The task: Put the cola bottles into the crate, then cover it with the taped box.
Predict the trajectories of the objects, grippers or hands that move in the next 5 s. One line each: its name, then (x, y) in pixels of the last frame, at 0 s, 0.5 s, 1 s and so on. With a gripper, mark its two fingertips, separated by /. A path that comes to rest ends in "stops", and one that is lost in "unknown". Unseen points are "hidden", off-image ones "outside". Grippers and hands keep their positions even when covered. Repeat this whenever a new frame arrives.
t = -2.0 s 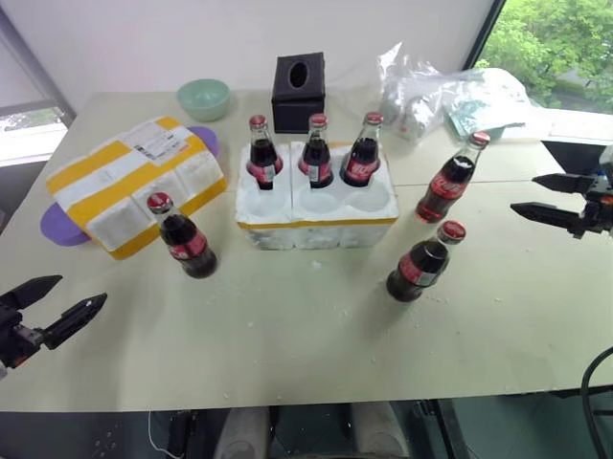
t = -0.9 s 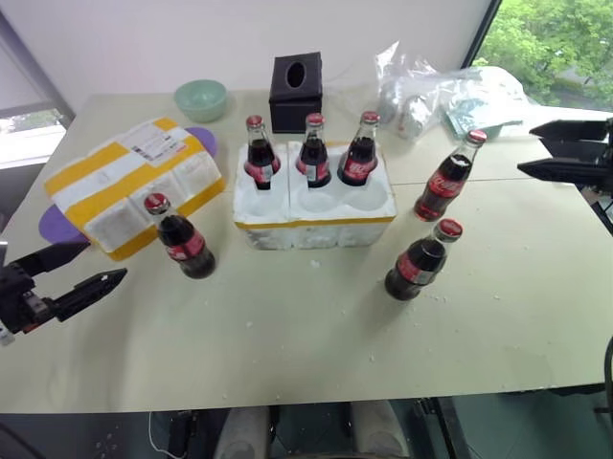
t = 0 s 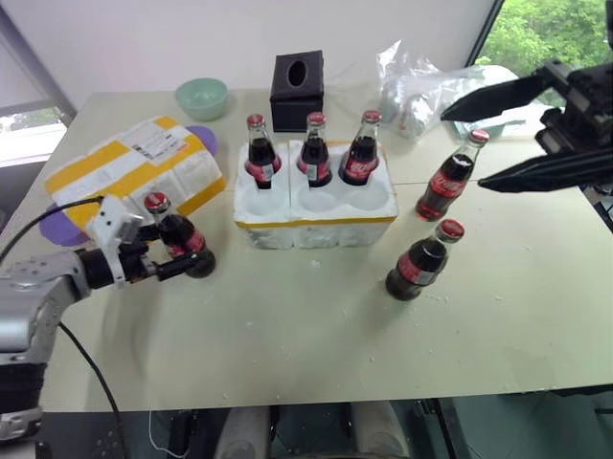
glass cola bottle: (183, 238) (183, 238) (211, 204) (246, 161) (258, 169) (264, 186) stops
glass cola bottle: (422, 263) (422, 263) (422, 263) (422, 263) (422, 263) (422, 263) (422, 263) (424, 263) (427, 262) (441, 233) (403, 125)
left gripper: (176, 228)/(199, 257) (189, 236)/(208, 258) (218, 207)/(236, 229) (255, 170)/(271, 194) (256, 167)/(271, 196) (246, 167)/(261, 202) (220, 168)/(224, 214) (268, 208)/(266, 257) (280, 201)/(281, 251) (282, 201)/(284, 251) (269, 200)/(275, 248)
right gripper: (441, 118)/(477, 183) (430, 131)/(464, 193) (430, 140)/(454, 199) (433, 149)/(447, 204) (445, 149)/(448, 200) (460, 142)/(455, 187) (501, 200)/(483, 239) (467, 246)/(448, 281) (429, 251)/(404, 275) (431, 228)/(403, 248) (381, 132)/(358, 145)

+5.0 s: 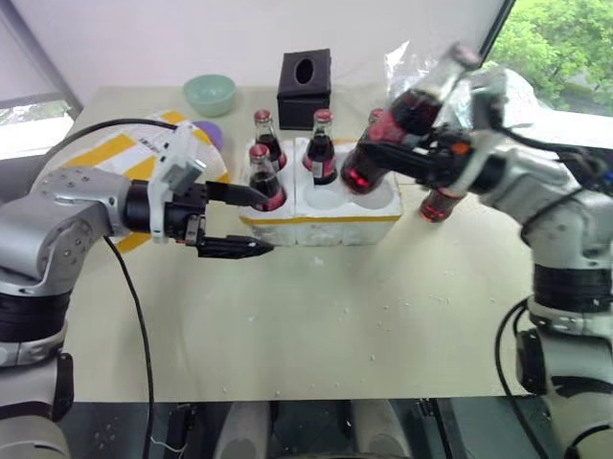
glass cola bottle: (403, 125) (340, 161) (314, 183) (324, 185) stops
glass cola bottle: (451, 181) (451, 181) (451, 181) (451, 181) (451, 181) (451, 181) (443, 171) (419, 149) (390, 162) (373, 185) (373, 185)
left gripper: (269, 200)/(275, 248) (259, 202)/(268, 251) (258, 198)/(268, 245) (265, 192)/(277, 240) (276, 186)/(284, 231) (274, 187)/(284, 233) (272, 190)/(283, 234) (268, 190)/(281, 234) (262, 188)/(276, 232) (251, 191)/(268, 234) (88, 229)/(120, 231)
right gripper: (381, 132)/(358, 145) (329, 162)/(310, 180) (308, 168)/(296, 198) (409, 188)/(384, 214) (475, 203)/(439, 217) (455, 178)/(424, 191) (433, 161)/(407, 172) (401, 144)/(376, 156) (369, 161)/(348, 177) (363, 169)/(338, 193) (457, 157)/(442, 192)

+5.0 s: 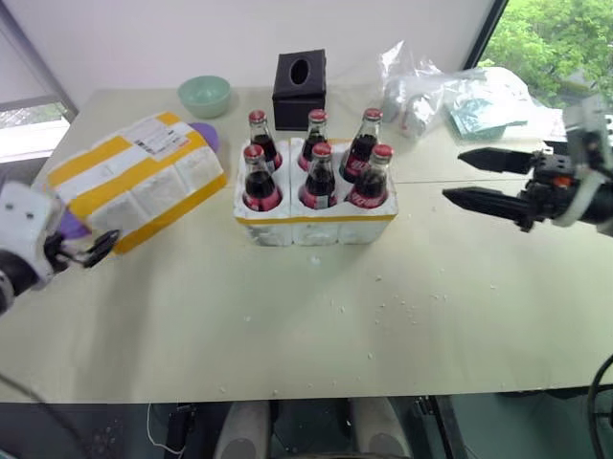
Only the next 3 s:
white foam box with yellow tape: (137, 185) (137, 185) (132, 167) (138, 114) (223, 62) (328, 119) (327, 144)
left gripper: (88, 229)/(120, 231) (79, 210)/(100, 226) (79, 197)/(90, 211) (66, 143)/(74, 155) (128, 70)/(133, 81) (236, 113)/(238, 124) (244, 137)/(246, 148)
right gripper: (457, 157)/(442, 192) (431, 150)/(424, 197) (430, 151)/(421, 199) (443, 154)/(434, 201) (450, 158)/(436, 201) (447, 161)/(432, 203) (446, 161)/(431, 201)

